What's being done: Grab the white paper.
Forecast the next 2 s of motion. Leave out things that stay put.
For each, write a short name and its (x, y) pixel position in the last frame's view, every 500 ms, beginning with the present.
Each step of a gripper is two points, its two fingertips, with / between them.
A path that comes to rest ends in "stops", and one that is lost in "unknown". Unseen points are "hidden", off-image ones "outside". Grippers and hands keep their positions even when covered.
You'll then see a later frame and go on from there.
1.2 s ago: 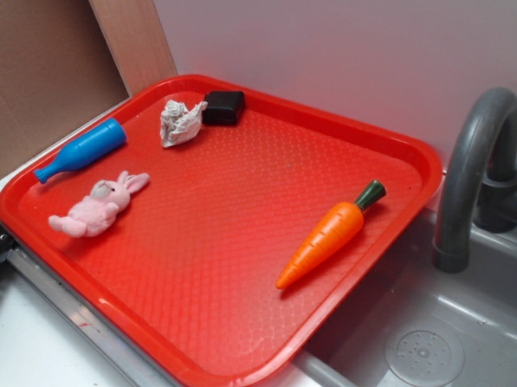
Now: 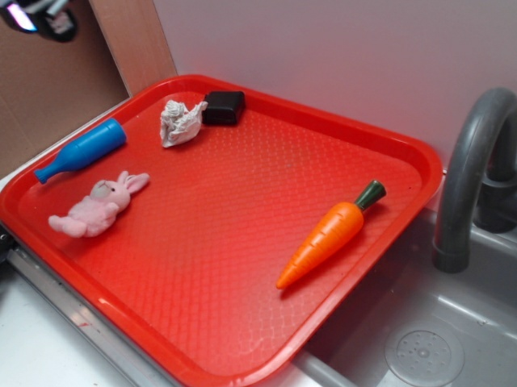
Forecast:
robot's right gripper: (6, 9)/(41, 9) (83, 58)/(118, 60) (112, 74)/(149, 77) (127, 104)/(164, 111) (148, 113)/(181, 121)

